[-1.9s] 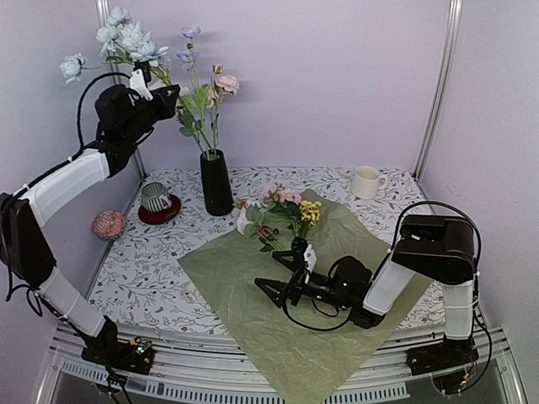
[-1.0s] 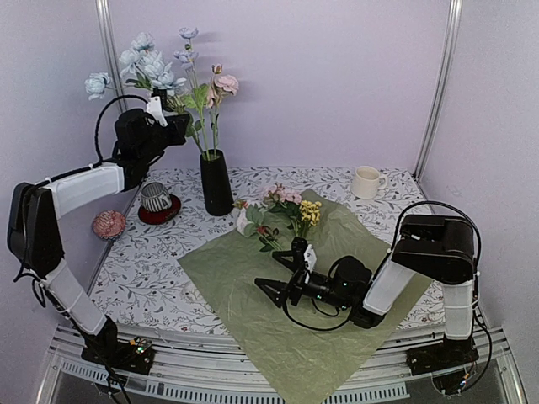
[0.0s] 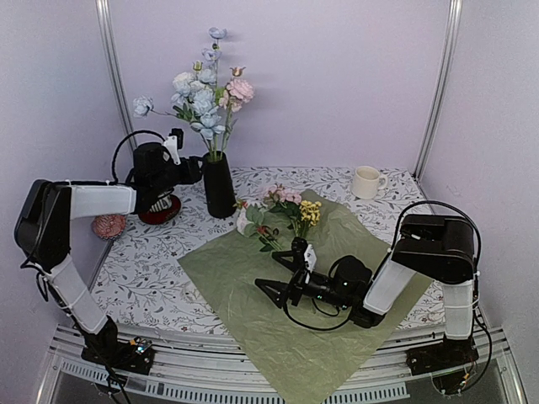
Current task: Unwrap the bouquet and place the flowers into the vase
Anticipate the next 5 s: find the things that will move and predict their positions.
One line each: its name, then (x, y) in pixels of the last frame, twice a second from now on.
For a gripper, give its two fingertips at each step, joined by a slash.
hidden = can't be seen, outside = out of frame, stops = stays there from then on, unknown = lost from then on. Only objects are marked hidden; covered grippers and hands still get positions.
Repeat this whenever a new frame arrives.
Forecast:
robot's left gripper: (192, 162)/(207, 161) (185, 173)/(208, 172) (180, 183)/(204, 183) (175, 207)/(199, 210) (172, 205)/(196, 209) (170, 204)/(195, 208) (170, 203)/(195, 207) (169, 204)/(194, 209) (168, 203)/(193, 207) (164, 205)/(190, 206) (166, 207)/(192, 207)
robot's right gripper: (257, 281)/(272, 255) (257, 281)/(272, 255) (257, 281)/(273, 256) (255, 282)/(271, 256) (255, 281)/(270, 255) (255, 281)/(270, 255) (245, 280)/(260, 254) (271, 275)/(288, 254) (272, 261)/(291, 246) (273, 227)/(304, 224) (294, 254)/(326, 247)

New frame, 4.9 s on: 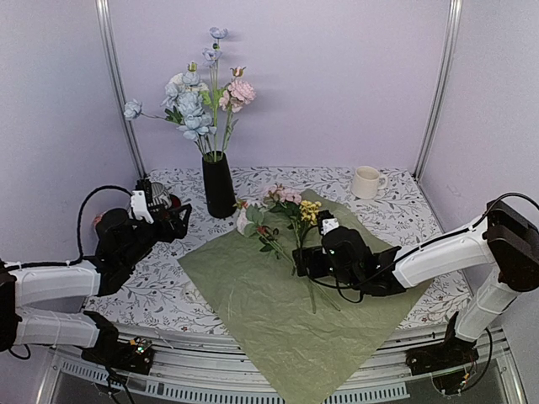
pink rose stem: (288, 213) (288, 213) (288, 213) (288, 213) (288, 213) (288, 215) (282, 197) (270, 165) (251, 143) (208, 153) (179, 173)
robot's left gripper: (164, 206)/(190, 207) (168, 207)/(194, 208) (171, 207)/(195, 209) (175, 209)/(199, 212) (176, 209)/(200, 212) (176, 209)/(200, 212) (184, 210)/(206, 216) (198, 210)/(216, 222) (211, 211)/(221, 228) (216, 214)/(221, 231) (218, 217)/(220, 231)
robot's right gripper: (294, 252)/(326, 247) (292, 258)/(323, 250) (292, 253)/(314, 249) (301, 262)/(312, 261) (303, 263)/(312, 262) (305, 263)/(306, 263) (317, 252)/(317, 252) (313, 249)/(314, 248) (279, 239)/(280, 239) (244, 249)/(244, 248) (234, 265)/(234, 264)

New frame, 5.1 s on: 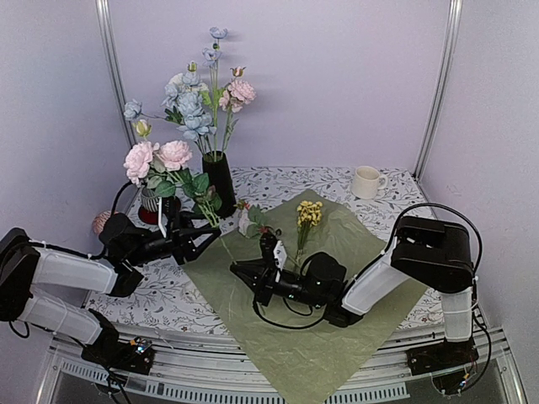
pink rose stem: (174, 179) (173, 181) (173, 182) (173, 182) (175, 181) (179, 179) (180, 178) (177, 175) (164, 164) (149, 131) (149, 102)
green wrapping paper: (303, 290) (303, 290) (303, 290) (303, 290) (303, 290) (303, 290) (303, 290) (303, 290) (295, 289) (287, 288) (287, 288)
robot's left gripper: (218, 219)/(220, 231) (219, 220)/(220, 231) (219, 219)/(220, 232) (219, 220)/(220, 231) (219, 221)/(220, 231) (220, 226)/(221, 227) (220, 225)/(220, 226) (213, 217)/(214, 218) (195, 205)/(196, 206) (176, 167)/(177, 167) (177, 146)/(179, 146)
robot's right gripper: (232, 268)/(232, 267) (228, 269)/(229, 268) (228, 271)/(228, 270) (228, 271)/(228, 270) (231, 270)/(232, 269) (229, 277)/(237, 263) (229, 286)/(244, 256) (235, 292)/(250, 263) (237, 295)/(252, 266) stops

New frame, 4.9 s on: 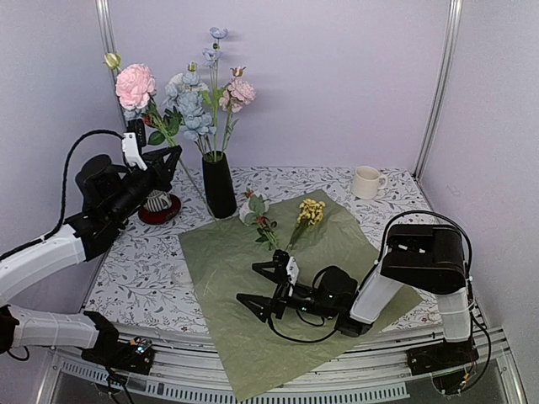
pink rose stem: (148, 105) (154, 82) (159, 58) (168, 44) (193, 71) (211, 89) (227, 100) (237, 104) stops
robot's left gripper: (177, 148)/(178, 148) (176, 115)/(178, 114) (181, 86)/(183, 85) (181, 71)/(183, 71) (198, 106)/(200, 107) (209, 136)/(211, 136) (204, 147)/(222, 148) (199, 175)/(220, 177) (193, 210)/(212, 216) (189, 207)/(206, 215) (187, 206)/(204, 214)
robot's right gripper: (238, 297)/(252, 268) (238, 297)/(252, 268) (238, 297)/(252, 268) (238, 298)/(252, 268) (240, 300)/(254, 271) (240, 301)/(255, 271) (241, 301)/(255, 271) (244, 303)/(258, 274) (245, 300)/(261, 272) (245, 294)/(262, 268) (262, 257)/(292, 237)

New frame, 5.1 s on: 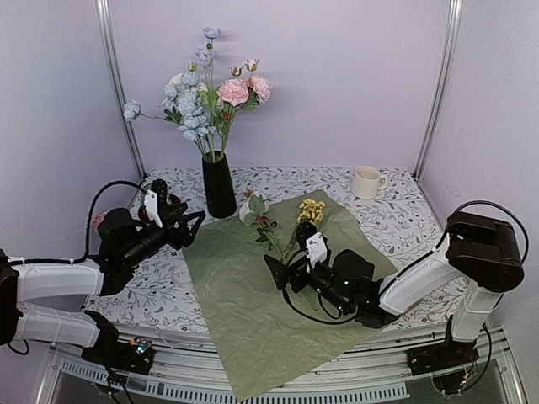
white flower stem: (262, 224) (262, 224) (262, 224) (262, 224) (262, 224) (263, 223) (262, 220) (260, 196) (247, 153) (221, 142) (204, 159)
robot's left gripper: (187, 205)/(204, 213) (187, 205)/(205, 214) (189, 206)/(206, 214) (189, 206)/(206, 215) (190, 206)/(207, 215) (190, 206)/(207, 215) (190, 207)/(207, 216) (190, 206)/(207, 216) (190, 206)/(207, 216) (192, 205)/(207, 218) (208, 216)/(217, 233)
robot's right gripper: (265, 258)/(295, 238) (294, 256)/(324, 238) (286, 260)/(315, 243) (281, 258)/(298, 250) (286, 260)/(298, 255) (285, 263)/(296, 259) (293, 266)/(294, 266) (297, 256)/(298, 255) (279, 203)/(280, 202) (255, 233)/(255, 232) (241, 244)/(242, 244)

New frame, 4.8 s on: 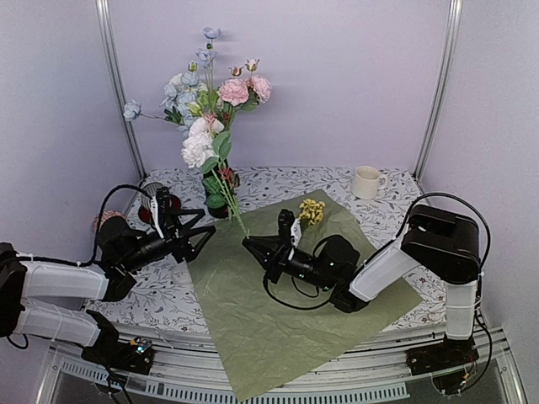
white flower stem: (209, 156) (195, 165) (185, 169) (176, 174) (167, 178) (167, 175) (154, 137) (153, 107) (167, 89) (182, 71) (199, 92)
robot's left gripper: (204, 212)/(215, 228) (214, 219)/(220, 239) (217, 225)/(218, 231) (212, 220)/(213, 221) (204, 212)/(205, 213) (201, 210)/(202, 211) (182, 157)/(183, 157) (175, 130)/(177, 130) (172, 85)/(174, 85) (195, 98)/(197, 98) (206, 127)/(217, 129)
robot's right gripper: (244, 242)/(245, 241) (233, 249)/(234, 248) (226, 260)/(226, 260) (239, 279)/(250, 258) (270, 280)/(291, 251) (284, 259)/(307, 231) (283, 255)/(307, 228) stops

